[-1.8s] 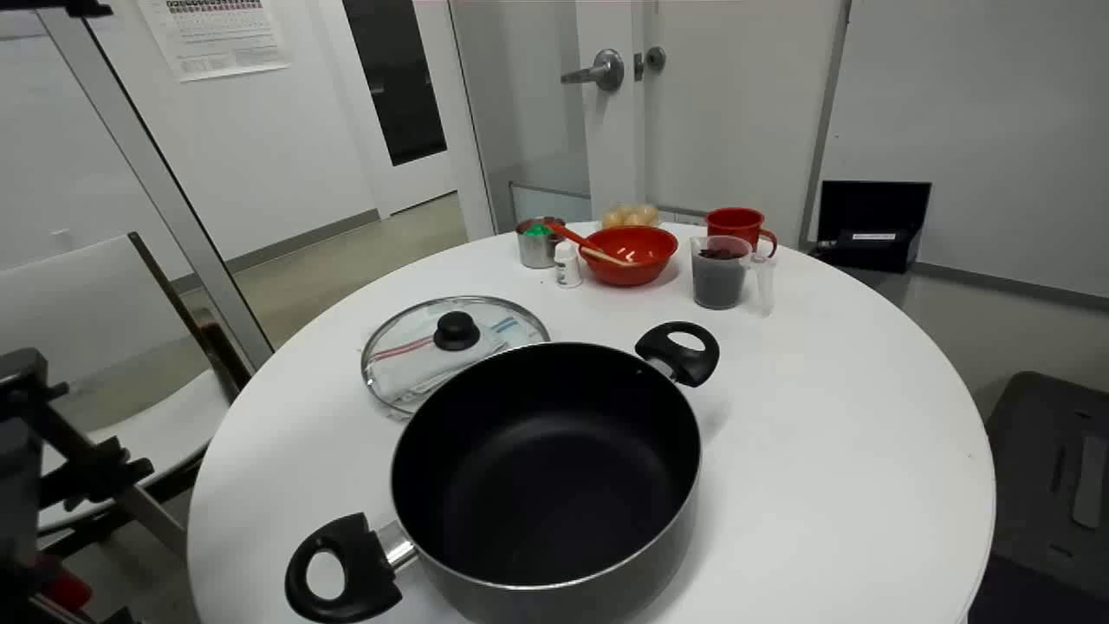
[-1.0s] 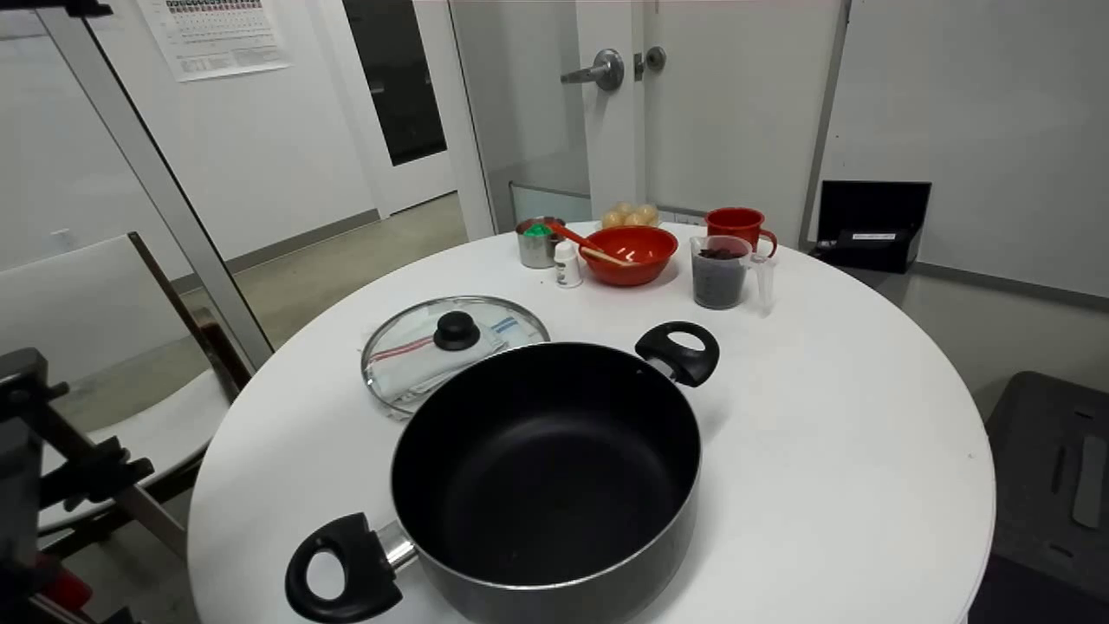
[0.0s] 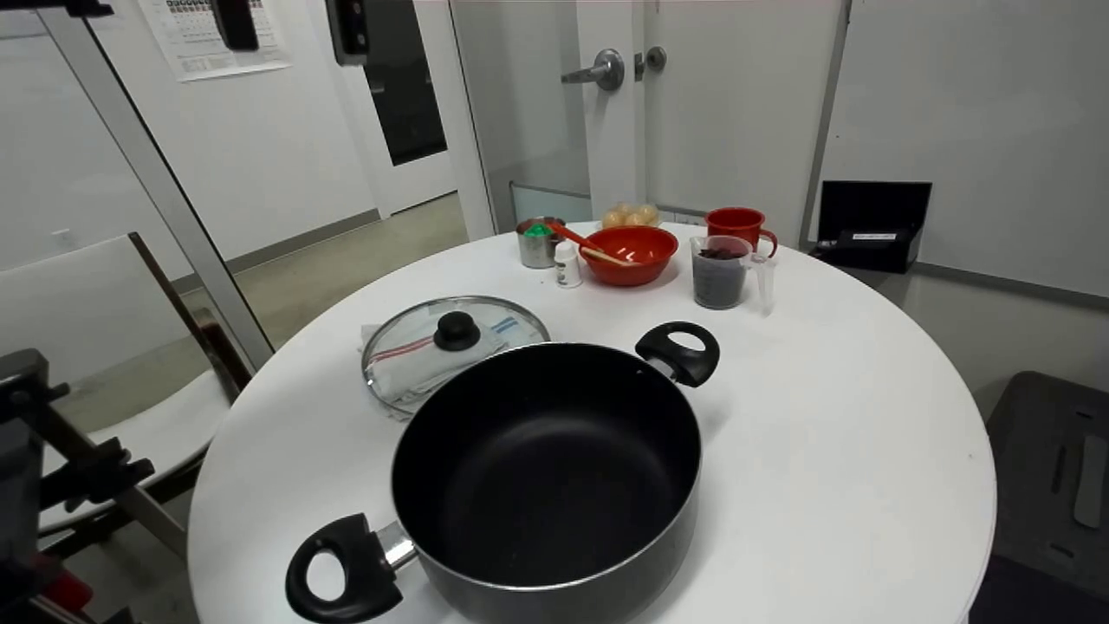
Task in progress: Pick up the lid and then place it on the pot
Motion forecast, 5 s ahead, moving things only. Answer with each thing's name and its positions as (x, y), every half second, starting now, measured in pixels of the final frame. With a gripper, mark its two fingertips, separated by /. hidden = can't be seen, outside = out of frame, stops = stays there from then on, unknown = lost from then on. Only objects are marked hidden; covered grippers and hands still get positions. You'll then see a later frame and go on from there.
glass lid with black knob: (456, 354) (456, 354) (456, 354) (456, 354) (456, 354) (456, 354) (458, 352) (463, 345) (459, 323) (457, 272) (475, 251)
gripper: (345, 56)/(243, 44) (408, 173)/(319, 164) (451, 220)/(370, 214) (484, 262)/(411, 258) (491, 304)/(423, 299) (491, 328)/(426, 322) (493, 334)/(441, 330) (484, 324)/(450, 322) (478, 300)/(444, 299) (471, 241)/(435, 242) (489, 213)/(452, 214)

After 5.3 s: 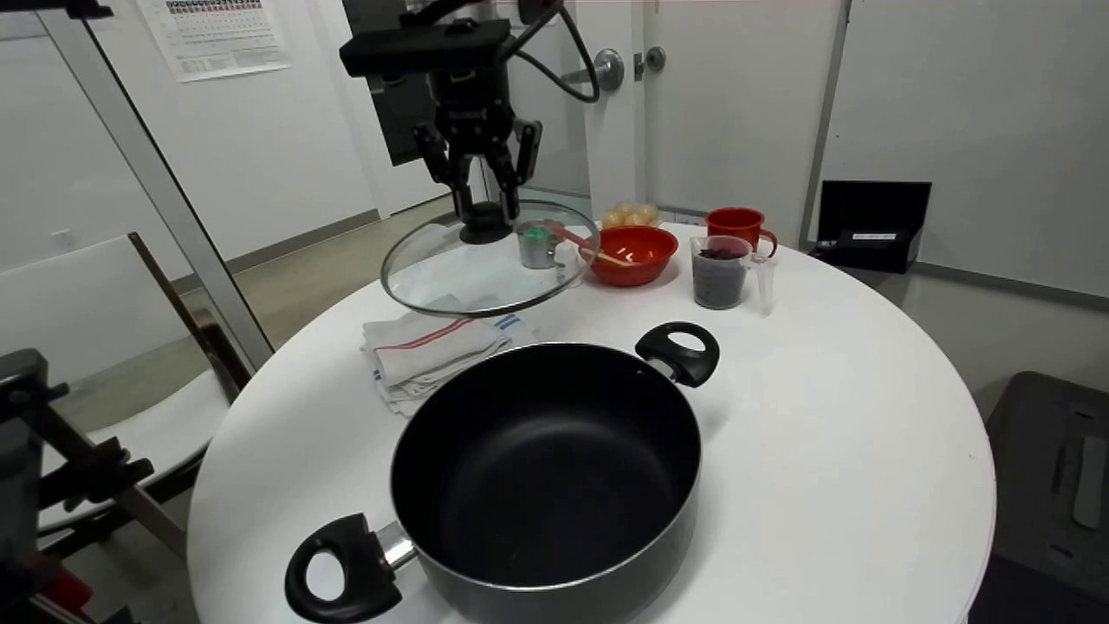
glass lid with black knob: (490, 255) (516, 282) (530, 321) (530, 366) (549, 397) (550, 426) (549, 449) (549, 454) (543, 444) stops
gripper: (508, 223)/(471, 221) (537, 252)/(503, 243) (551, 292)/(521, 273) (549, 337)/(526, 309) (563, 365)/(548, 332) (558, 387)/(550, 352) (555, 424)/(555, 385) (551, 421)/(551, 382) (547, 413)/(547, 376) (542, 406)/(542, 360) (546, 391)/(544, 328)

